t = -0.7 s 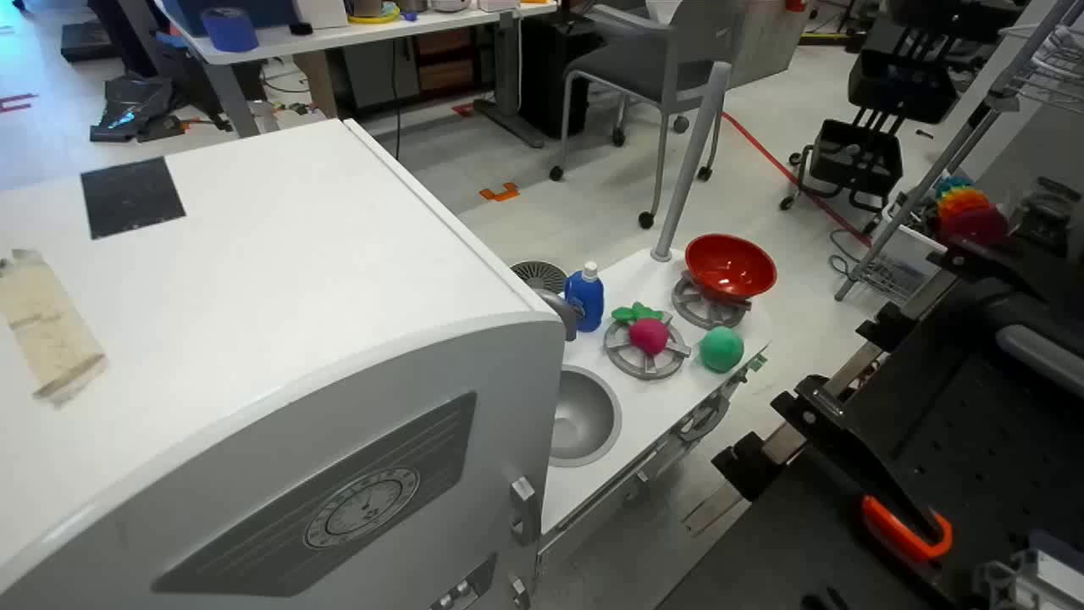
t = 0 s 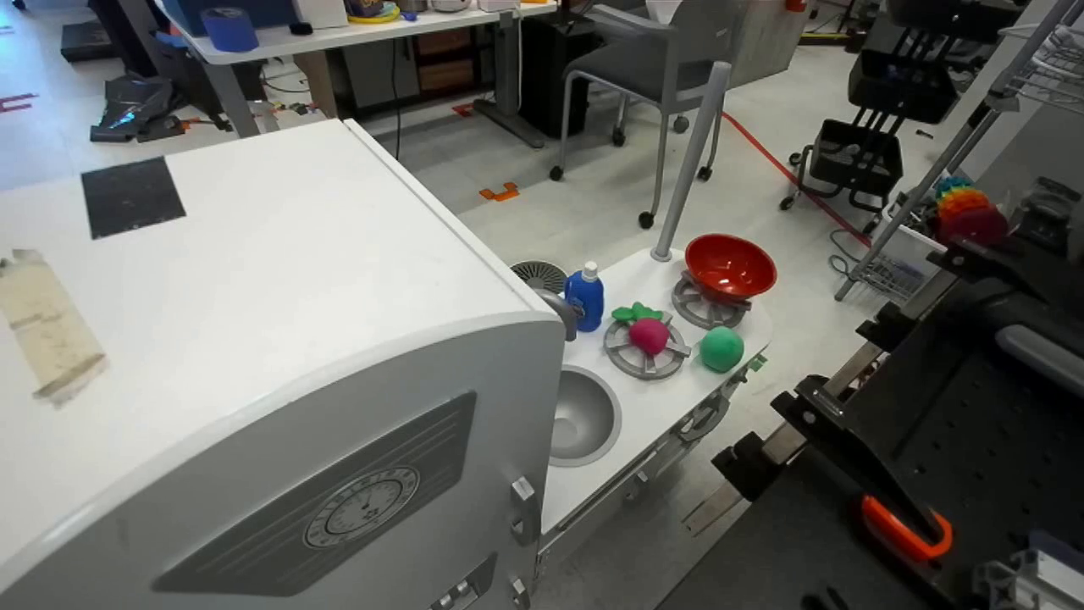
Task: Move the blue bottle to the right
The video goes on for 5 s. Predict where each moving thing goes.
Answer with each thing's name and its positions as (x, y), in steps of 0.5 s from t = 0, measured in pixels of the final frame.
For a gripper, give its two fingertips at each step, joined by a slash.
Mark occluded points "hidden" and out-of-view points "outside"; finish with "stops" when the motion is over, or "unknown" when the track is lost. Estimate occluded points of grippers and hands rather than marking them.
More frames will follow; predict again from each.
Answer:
blue bottle: (584, 300) (584, 300) (584, 300) (584, 300) (584, 300) (584, 300) (584, 300) (585, 296) (585, 278) (590, 256) (616, 259)
gripper: outside outside outside (624, 113)/(560, 127) (622, 201)/(569, 218) (616, 238)/(566, 255) (617, 249)/(567, 266) (612, 266)/(582, 276) (610, 266)/(597, 271) (603, 233)/(590, 237) (635, 239)/(622, 241)

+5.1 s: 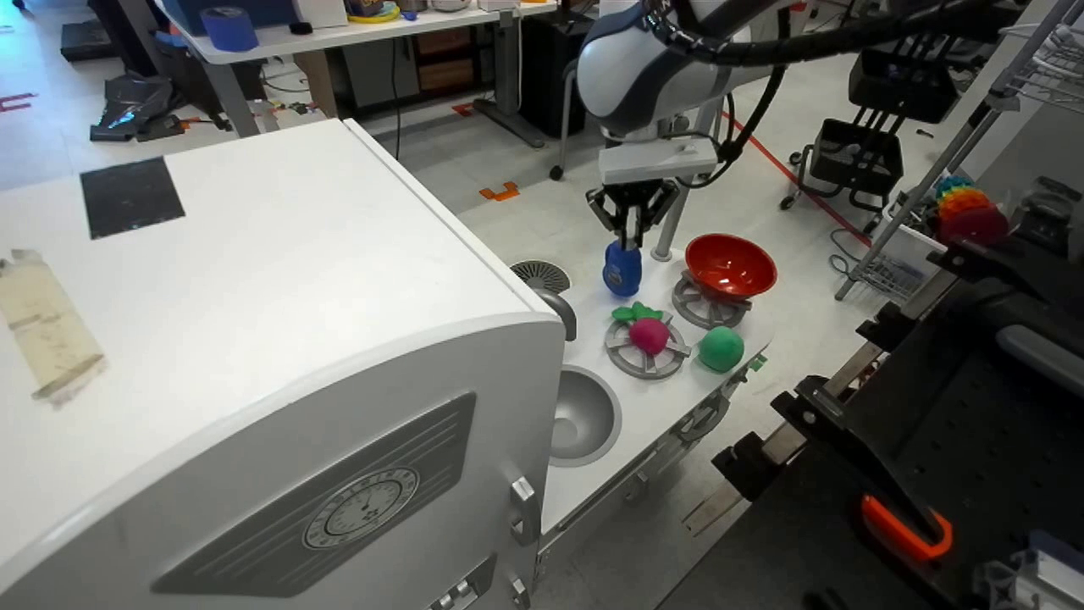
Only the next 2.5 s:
blue bottle: (623, 264) (641, 272) (647, 275) (653, 278) stops
gripper: (639, 245)/(626, 247) (654, 252)/(640, 252) (665, 255)/(651, 255) (675, 255)/(644, 256) (686, 259)/(629, 264) (680, 251)/(616, 265)

